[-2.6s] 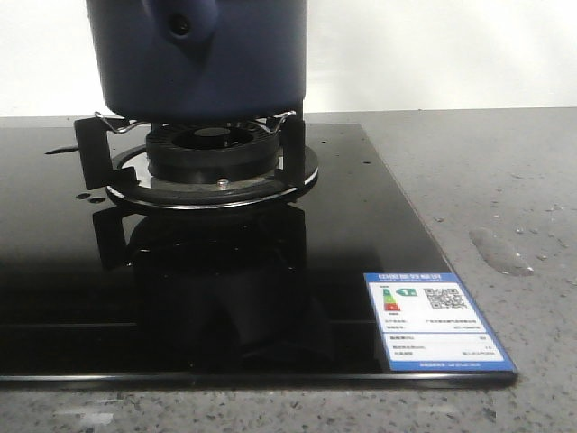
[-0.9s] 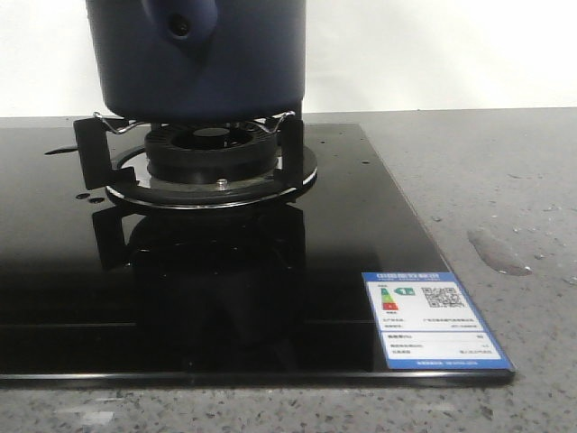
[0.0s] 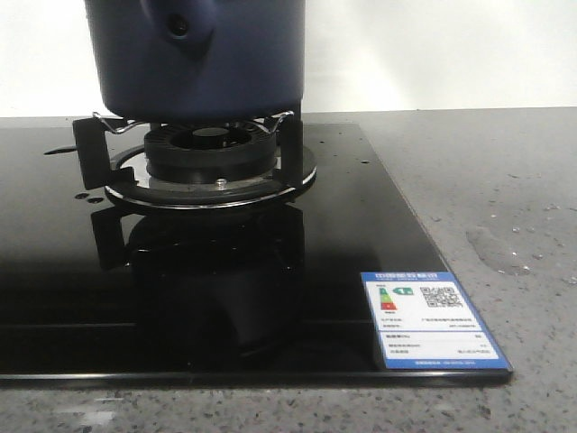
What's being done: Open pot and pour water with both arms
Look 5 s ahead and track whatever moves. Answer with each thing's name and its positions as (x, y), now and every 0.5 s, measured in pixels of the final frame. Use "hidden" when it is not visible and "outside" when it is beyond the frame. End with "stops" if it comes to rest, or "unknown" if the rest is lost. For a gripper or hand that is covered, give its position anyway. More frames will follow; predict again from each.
light blue bowl: hidden hidden (553, 123) (554, 147) stops

